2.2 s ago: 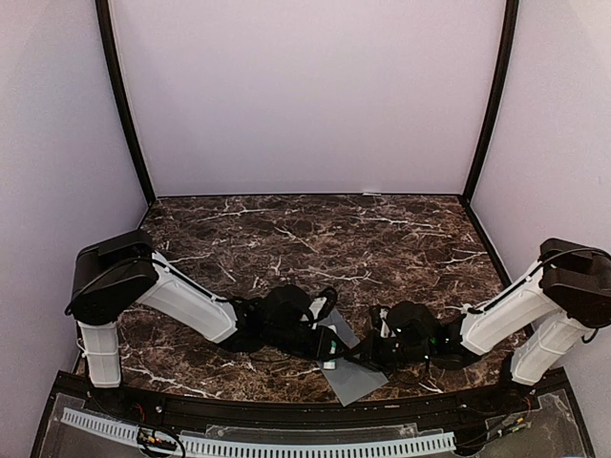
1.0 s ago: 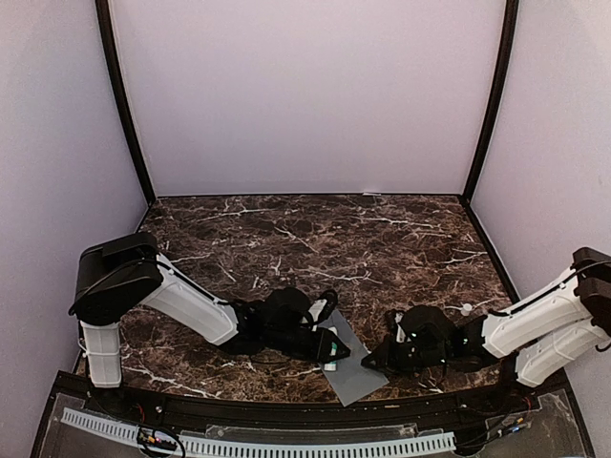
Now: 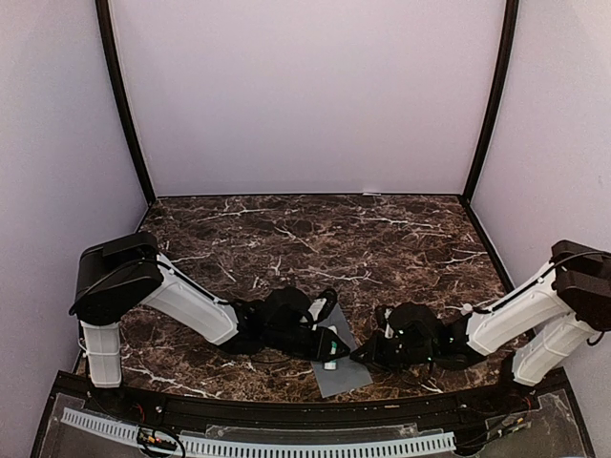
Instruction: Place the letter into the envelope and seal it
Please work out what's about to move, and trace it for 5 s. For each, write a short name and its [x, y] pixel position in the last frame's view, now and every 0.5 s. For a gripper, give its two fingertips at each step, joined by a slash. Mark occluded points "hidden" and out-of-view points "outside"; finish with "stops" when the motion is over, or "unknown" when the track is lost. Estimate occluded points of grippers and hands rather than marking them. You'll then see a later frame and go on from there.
green and white glue stick: [330, 347] [322, 319] [314, 305] [321, 338] [322, 335] [317, 312] [312, 288] [318, 292] [320, 292] [329, 280] [332, 278]
robot's left gripper: [341, 352]/[348, 353] [331, 334]/[338, 335] [334, 306]/[339, 309] [349, 343]/[349, 350] [348, 341]/[350, 347] [335, 297]/[340, 300] [337, 286]/[341, 287] [344, 295]/[348, 295] [346, 296]/[349, 296] [340, 291]/[351, 291] [338, 282]/[345, 279]
robot's right gripper: [353, 355]/[353, 355] [363, 352]/[363, 352] [375, 314]/[381, 317] [359, 299]/[359, 298] [330, 316]/[333, 312] [361, 311]/[362, 310] [322, 335]/[330, 329] [317, 324]/[324, 320] [318, 317]/[321, 316] [325, 306]/[329, 305] [329, 303]/[332, 303]

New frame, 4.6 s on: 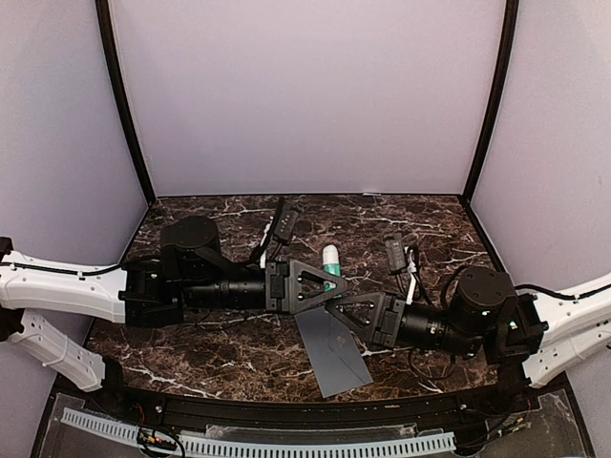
green and white glue stick: [332, 277] [333, 279] [333, 282] [330, 280] [323, 277] [323, 281] [323, 284] [318, 283] [305, 270] stops
robot's left gripper: [337, 287]/[346, 285] [339, 282]/[345, 279] [341, 284]/[345, 281] [336, 279]/[341, 276] [327, 275]/[333, 272] [328, 277]/[333, 274] [331, 283]/[335, 281] [330, 285]/[328, 285] [314, 271]/[317, 269] [293, 283]/[301, 281] [299, 281]/[306, 279]
robot's right gripper: [328, 302]/[331, 302] [328, 305]/[332, 304] [327, 309]/[332, 308] [317, 312]/[332, 309] [312, 310]/[326, 309] [316, 306]/[324, 306] [319, 312]/[323, 311] [318, 320]/[316, 319] [303, 301]/[307, 301] [288, 307]/[297, 305] [291, 304]/[313, 300]

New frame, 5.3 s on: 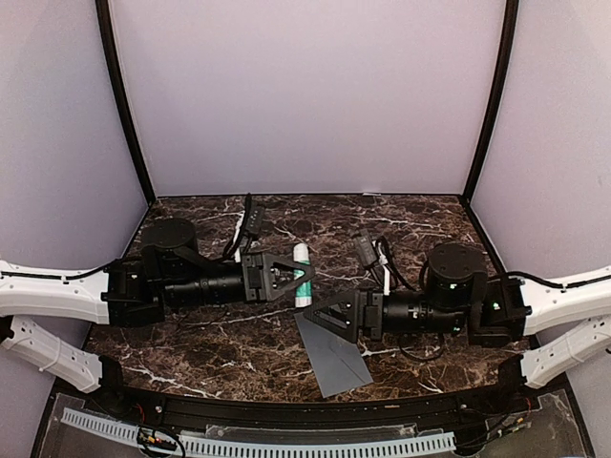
green and white glue stick: [302, 276] [301, 274] [300, 272] [301, 274] [301, 276] [293, 282] [290, 286] [289, 284] [281, 280] stops
robot's left gripper: [309, 273]/[313, 272] [310, 268]/[307, 268] [312, 268]/[308, 268] [312, 268]/[309, 268] [312, 276]/[313, 276] [296, 279]/[303, 277] [292, 286]/[299, 283] [294, 279]/[298, 277] [294, 274]/[290, 275] stops
robot's right gripper: [305, 311]/[319, 306] [307, 306]/[302, 302] [301, 307]/[297, 304] [298, 306]/[296, 305] [298, 305]/[300, 305] [287, 301]/[295, 301] [285, 307]/[294, 306] [296, 292]/[318, 288] [297, 316]/[299, 306] [285, 315]/[285, 307] [283, 313]/[283, 310]

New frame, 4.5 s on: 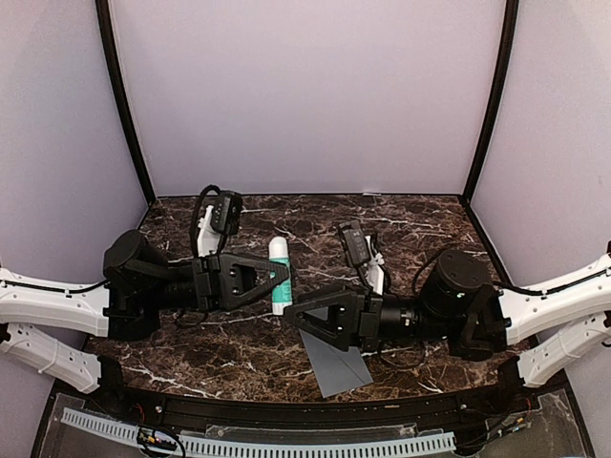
green and white glue stick: [281, 276] [283, 278] [284, 279] [284, 276] hidden [278, 290] [277, 273] [286, 274] [289, 273] [291, 273] [287, 278]
robot's left gripper: [294, 270]/[287, 271] [296, 272]/[290, 273] [297, 275]/[293, 275] [288, 277]/[291, 276] [281, 296]/[287, 294] [281, 282]/[284, 279] [288, 265]/[283, 265] [299, 267]/[293, 268] [300, 266]/[294, 267] [302, 266]/[300, 266] [288, 267]/[293, 265]
robot's right gripper: [285, 314]/[284, 307] [283, 313]/[283, 310] [284, 307]/[287, 305] [279, 305]/[287, 303] [276, 319]/[285, 317] [278, 316]/[306, 308] [317, 294]/[318, 286] [286, 310]/[285, 302] [282, 308]/[281, 306] [285, 298]/[287, 296] [276, 293]/[285, 292]

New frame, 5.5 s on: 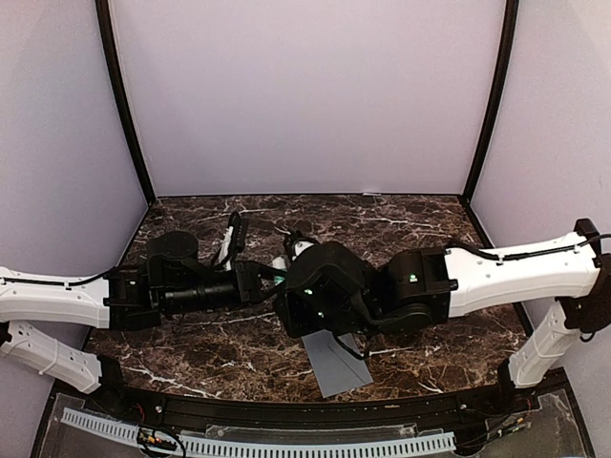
green and white glue stick: [284, 283] [276, 277] [268, 273] [269, 272] [269, 274] [270, 273] [272, 269] [272, 273] [270, 279] [268, 270] [266, 266]
robot's left gripper: [287, 282]/[292, 279] [283, 272]/[284, 270] [280, 264]/[273, 265] [282, 264]/[273, 266] [281, 267]/[272, 269] [280, 268]/[271, 270] [279, 264]/[276, 265] [276, 270]/[281, 268] [272, 275]/[276, 272] [278, 260]/[274, 259] [277, 257]/[271, 257]
robot's right gripper: [274, 306]/[291, 301] [289, 311]/[314, 298] [284, 310]/[290, 298] [272, 313]/[274, 306] [271, 312]/[273, 305] [261, 306]/[263, 303] [264, 295]/[270, 293] [268, 295]/[277, 293] [262, 310]/[285, 302] [284, 309]/[295, 301] [275, 303]/[277, 297]

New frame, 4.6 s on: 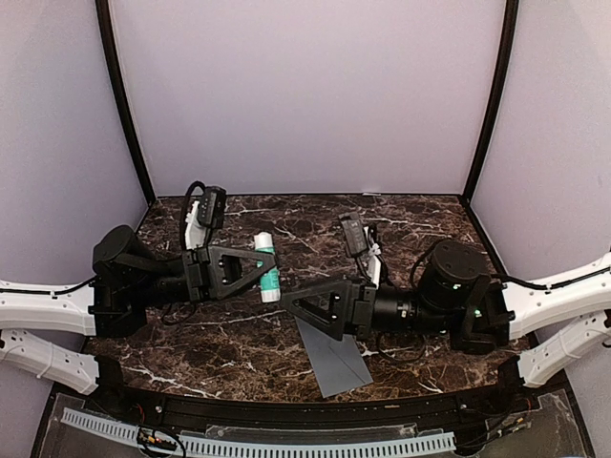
robot's left gripper: [279, 259]/[274, 259] [278, 258]/[272, 258] [282, 261]/[276, 262] [281, 262]/[275, 262] [277, 257]/[275, 256] [277, 271]/[282, 269] [287, 275]/[290, 272] [283, 263]/[277, 263] [280, 264]/[271, 265] [281, 264]/[271, 266] [284, 264]/[277, 266]
robot's right gripper: [282, 301]/[286, 294] [273, 304]/[275, 299] [269, 306]/[271, 302] [268, 301]/[269, 299] [263, 289]/[268, 288] [267, 298]/[276, 296] [262, 310]/[285, 304] [277, 319]/[282, 308] [280, 304]/[279, 294] [267, 307]/[267, 303] [269, 300]/[271, 298]

